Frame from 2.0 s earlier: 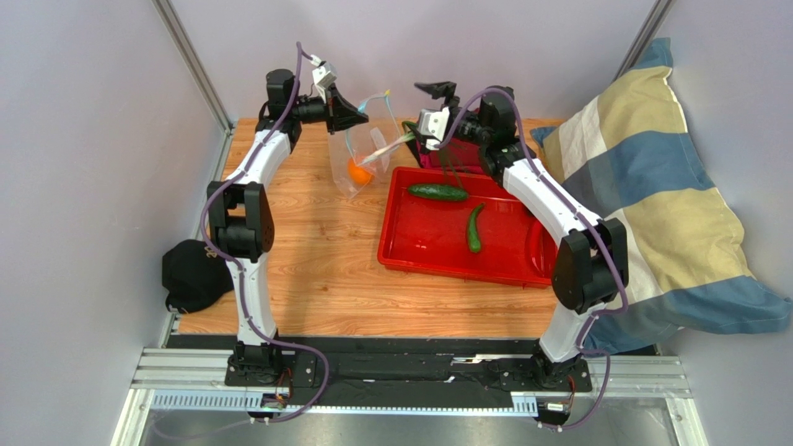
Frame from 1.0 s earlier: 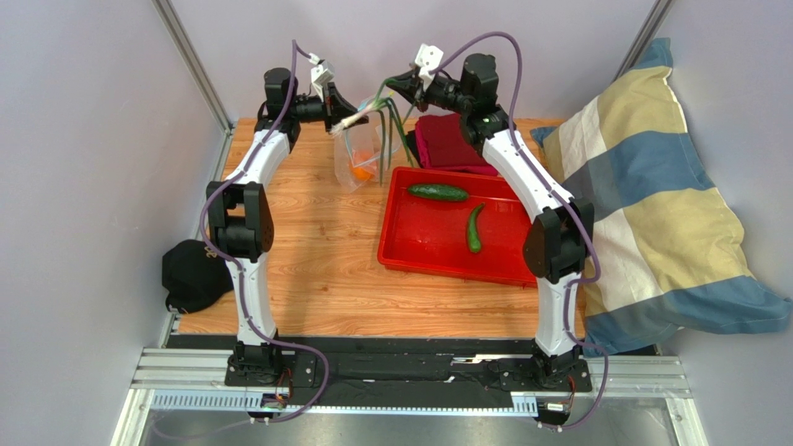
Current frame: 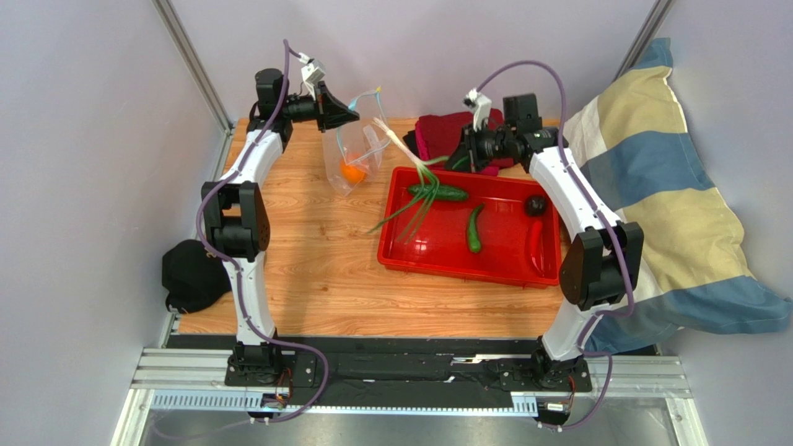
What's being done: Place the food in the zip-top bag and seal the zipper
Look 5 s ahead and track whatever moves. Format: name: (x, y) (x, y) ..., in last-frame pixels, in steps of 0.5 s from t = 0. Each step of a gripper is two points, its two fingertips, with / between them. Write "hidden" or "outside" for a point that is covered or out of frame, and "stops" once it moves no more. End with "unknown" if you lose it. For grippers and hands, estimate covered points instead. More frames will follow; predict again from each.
orange: (353, 171) (353, 171) (353, 171) (351, 176) (350, 180) (350, 180) (358, 170) (360, 178) (360, 170) (359, 175) (352, 143)
green onion: (413, 183) (445, 230) (445, 230) (445, 230) (448, 228) (441, 193) (408, 105) (371, 132) (350, 147) (354, 141) (363, 139)
green chili pepper: (475, 229) (475, 229) (475, 229) (475, 229) (477, 229) (485, 229) (491, 229) (491, 229) (491, 229) (491, 229) hidden
robot's right gripper: (445, 167)/(446, 167) (450, 212)/(472, 203) (433, 203)/(444, 188) (429, 213)/(436, 203) (425, 212)/(429, 205) (424, 193)/(424, 193) (415, 46)/(415, 46) (354, 79)/(355, 79) (355, 104)/(355, 104) (360, 94)/(360, 94) (370, 103)/(370, 103)

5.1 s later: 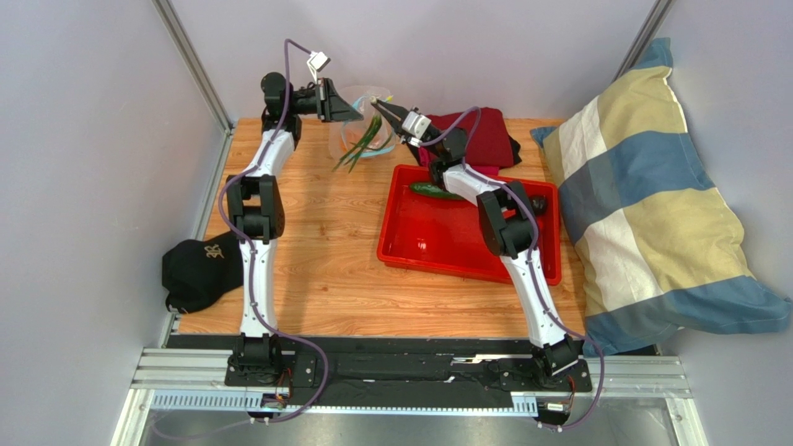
clear zip-top bag: (363, 129) (353, 141) (353, 143) (355, 146) (357, 145) (357, 152) (360, 154) (334, 159) (333, 142) (350, 139) (349, 133)
orange: (351, 138) (339, 154) (342, 155) (345, 163) (348, 162) (348, 174) (351, 171) (325, 185) (320, 161) (343, 167) (341, 159)
green onion: (364, 139) (366, 145) (367, 151) (367, 150) (368, 153) (368, 160) (368, 165) (343, 162) (344, 147) (355, 143) (358, 139)
robot's left gripper: (363, 116)/(363, 116) (362, 116)/(362, 116) (362, 119)/(362, 119) (362, 118)/(362, 118) (360, 117)/(360, 117) (360, 118)/(360, 118) (360, 125)/(360, 125) (339, 116)/(339, 116) (354, 111)/(354, 111) (352, 97)/(352, 97) (354, 96)/(354, 96)
robot's right gripper: (375, 101)/(375, 101) (373, 120)/(373, 119) (368, 145)/(368, 145) (362, 146)/(365, 120) (378, 144)/(384, 113) (387, 128)/(401, 108) (401, 148)/(415, 142) (399, 146)/(412, 144) (395, 140)/(409, 137) (386, 124)/(401, 116) (385, 121)/(403, 105)

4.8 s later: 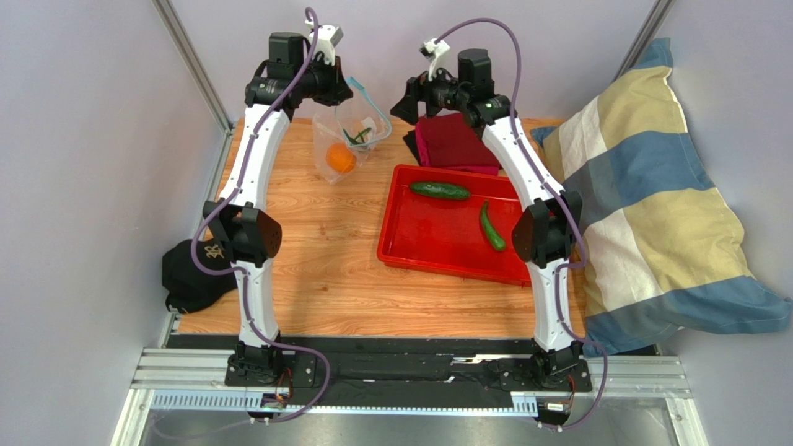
clear zip-top bag: (348, 131) (352, 136) (378, 144) (360, 133) (349, 171) stops
orange: (341, 157) (342, 162) (379, 172) (338, 155) (328, 197) stops
green onion: (357, 138) (361, 144) (376, 151) (356, 148) (346, 188) stops
robot's left gripper: (352, 94)/(352, 94) (356, 101)/(356, 101) (349, 128)/(349, 128) (342, 119)/(342, 119) (336, 145)/(336, 145) (339, 149)/(339, 149) stops
robot's right gripper: (391, 113)/(409, 99) (392, 132)/(393, 132) (403, 128)/(403, 128) (395, 127)/(395, 127) (400, 154)/(417, 132) (434, 179)/(442, 154) (437, 192)/(440, 175) (437, 195)/(439, 176) (435, 176)/(441, 149) (432, 201)/(434, 179) (440, 208)/(441, 197)

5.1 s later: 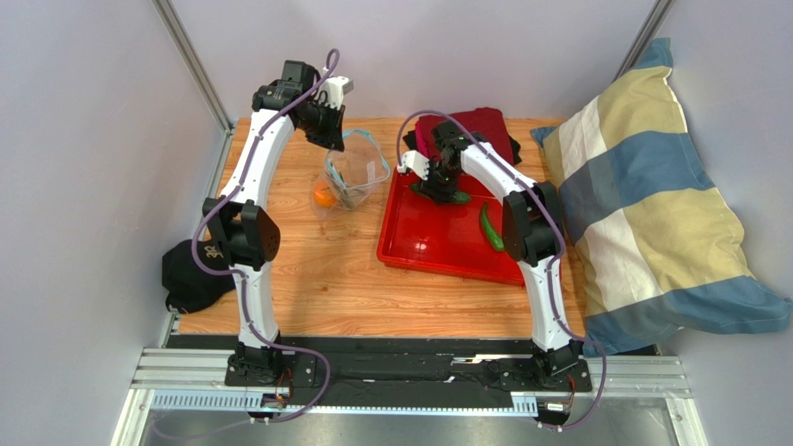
clear zip-top bag: (351, 172) (352, 172) (354, 171) (365, 169) stops
orange: (325, 195) (326, 194) (328, 192) (343, 189) (348, 187) stops
green onion: (343, 187) (344, 187) (347, 185) (361, 183) stops
cucumber: (440, 195) (399, 144) (386, 130) (415, 97) (382, 113) (381, 154) (385, 167) stops
green chili pepper: (491, 229) (491, 229) (491, 229) (491, 229) (491, 229) (491, 229) (491, 229) (491, 230) (481, 196) (422, 105) (371, 112)
robot's left gripper: (344, 149)/(344, 149) (346, 150)/(346, 150) (348, 148)/(348, 148) (363, 143)/(363, 143) stops
robot's right gripper: (438, 203)/(440, 191) (401, 132)/(407, 119) (385, 148)/(389, 134) (413, 103)/(421, 100) (365, 121)/(370, 114) (367, 149)/(376, 130) (451, 182)/(466, 166) (474, 230)/(489, 217) (469, 192)/(471, 190) (417, 102)/(419, 100) (359, 111)/(361, 109)

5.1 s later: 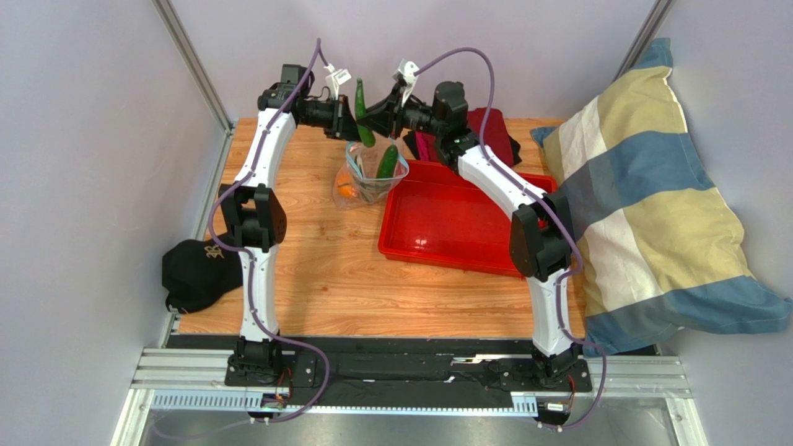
green chili pepper: (363, 115) (373, 165) stops
dark round fruit: hidden hidden (535, 201) (534, 200) (531, 199) (527, 198) (494, 165) (434, 139) (380, 158) (366, 154) (364, 155)
robot's right gripper: (359, 118)/(361, 115) (361, 135)/(373, 114) (467, 131)/(490, 114) (513, 207)/(536, 191) (521, 215)/(545, 197) (518, 209)/(537, 195) (506, 187)/(518, 179) (405, 134)/(414, 121) (374, 155)/(386, 129) (462, 153)/(482, 138) (513, 233)/(537, 227)

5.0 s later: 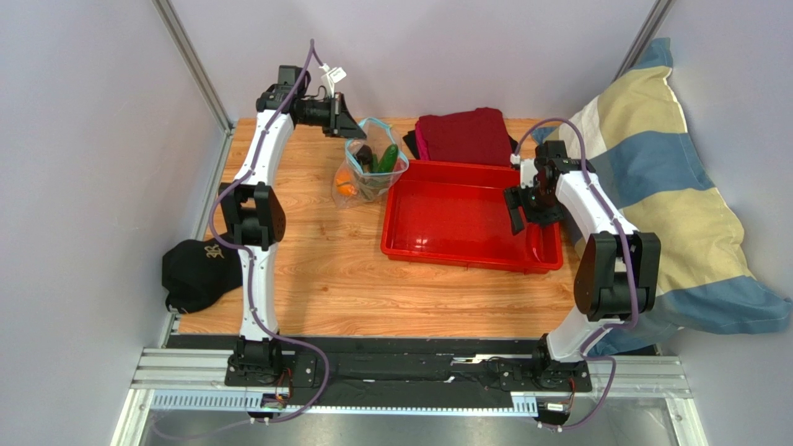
cucumber: (385, 165) (387, 165) (387, 165) (387, 165) (387, 165) (385, 165) (385, 165) (386, 165) (387, 165) (386, 164) (376, 145)
dark round fruit: (364, 155) (364, 156) (364, 156) (364, 156) (364, 156) (363, 156) (363, 156) (363, 156) (363, 156) (362, 156) (352, 142)
red chili pepper: (535, 235) (535, 235) (500, 181) (410, 86) (365, 99) (362, 125) (370, 162) (371, 162) (372, 162) (371, 161) (360, 148)
robot's right gripper: (513, 233)/(537, 227) (516, 238)/(537, 235) (506, 180)/(509, 180) (409, 97)/(412, 94) (360, 107)/(363, 104) (354, 128)/(363, 116) (380, 120)/(392, 107) (408, 157)/(416, 148) (403, 161)/(408, 154) (403, 163)/(403, 162) (395, 137)/(395, 137)

